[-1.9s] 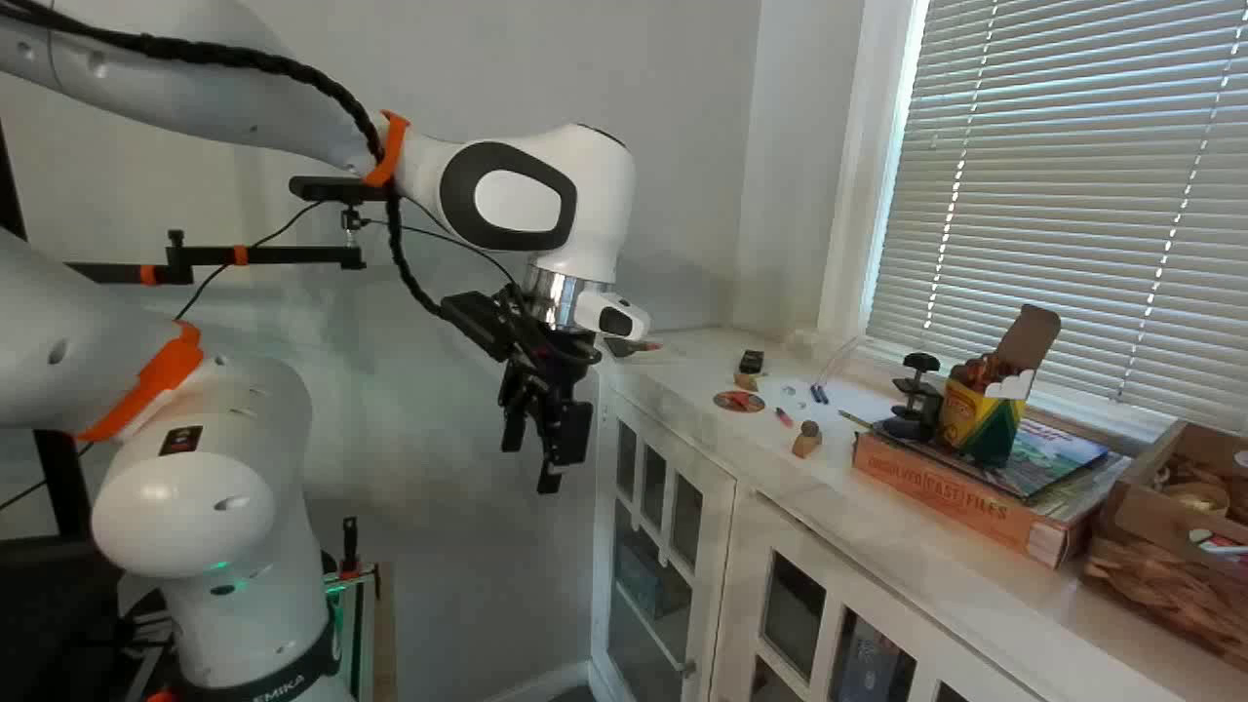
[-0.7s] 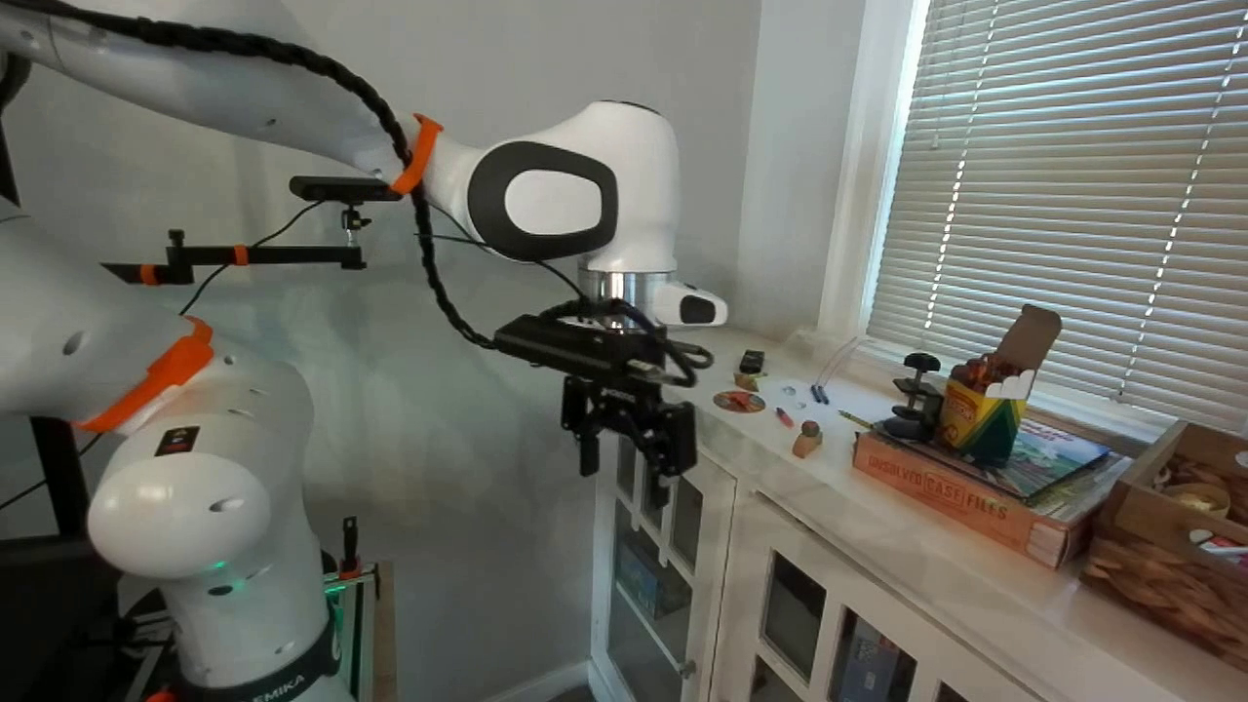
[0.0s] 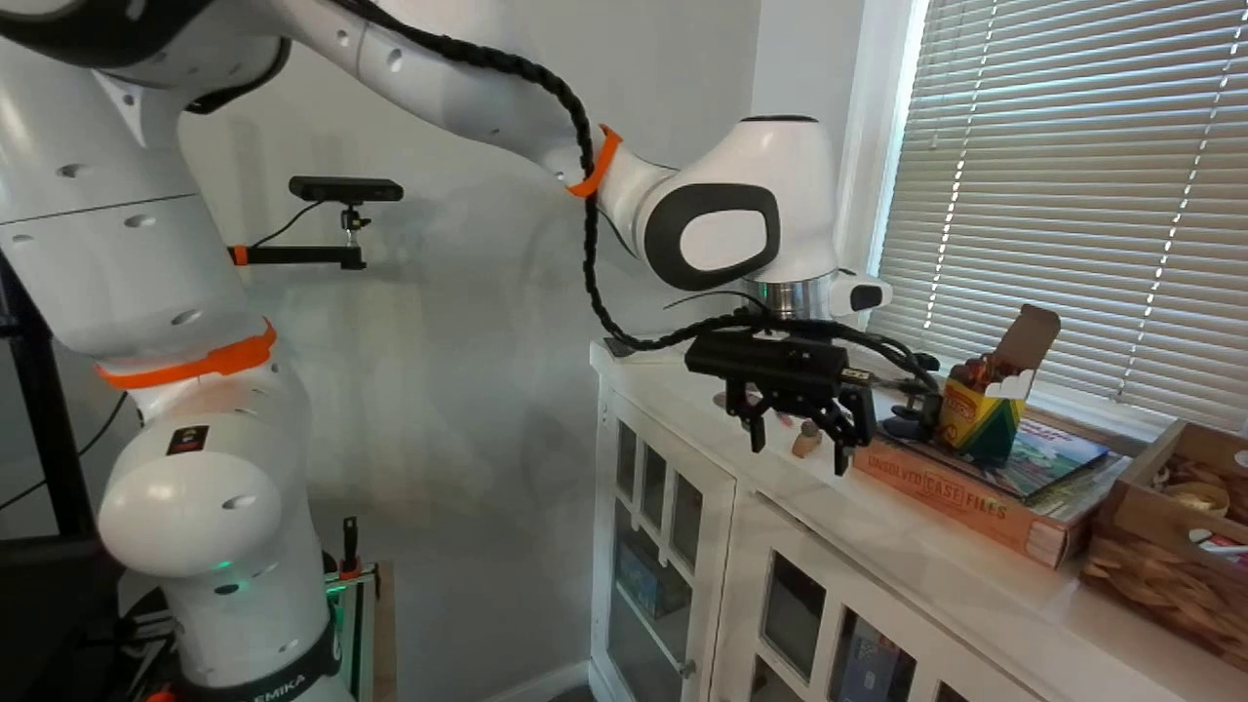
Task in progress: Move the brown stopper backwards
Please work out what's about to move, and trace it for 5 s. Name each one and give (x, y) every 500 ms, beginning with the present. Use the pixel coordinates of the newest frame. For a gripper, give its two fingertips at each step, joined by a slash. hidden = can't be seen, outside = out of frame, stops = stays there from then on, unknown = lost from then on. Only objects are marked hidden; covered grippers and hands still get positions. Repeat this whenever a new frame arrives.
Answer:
gripper: (838, 471)/(761, 451) (845, 445)/(780, 425) (841, 433)/(784, 414) (844, 435)/(788, 416) (849, 419)/(792, 403) (850, 431)/(795, 415) (834, 421)/(787, 403) (838, 436)/(794, 417) (842, 435)/(806, 419) (832, 428)/(801, 415) (824, 430)/(804, 421)

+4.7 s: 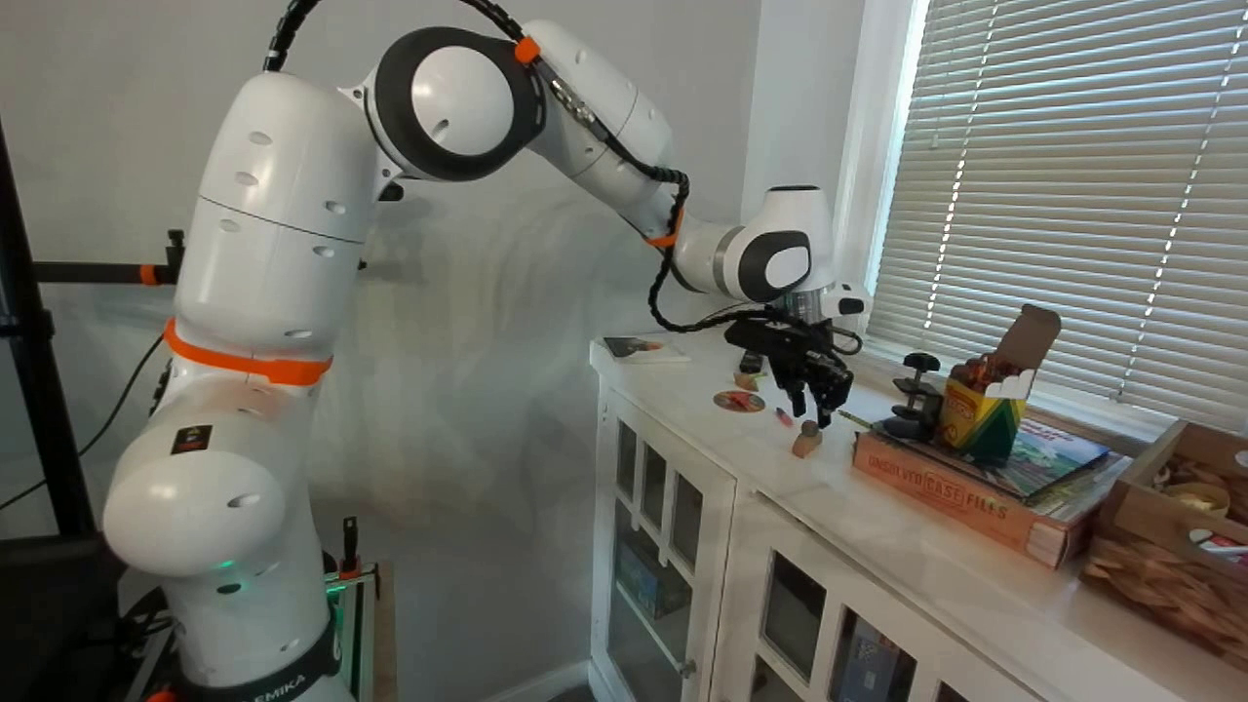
small gray-brown stopper: (809, 429) (814, 419) (819, 408) (822, 399) (815, 393) (809, 388) (806, 390) (803, 392) stops
gripper: (825, 426)/(801, 416) (824, 434)/(803, 425) (819, 431)/(808, 426) (830, 399)/(818, 395) (822, 389)/(810, 386) (815, 393)/(803, 390) (815, 395)/(803, 392) stops

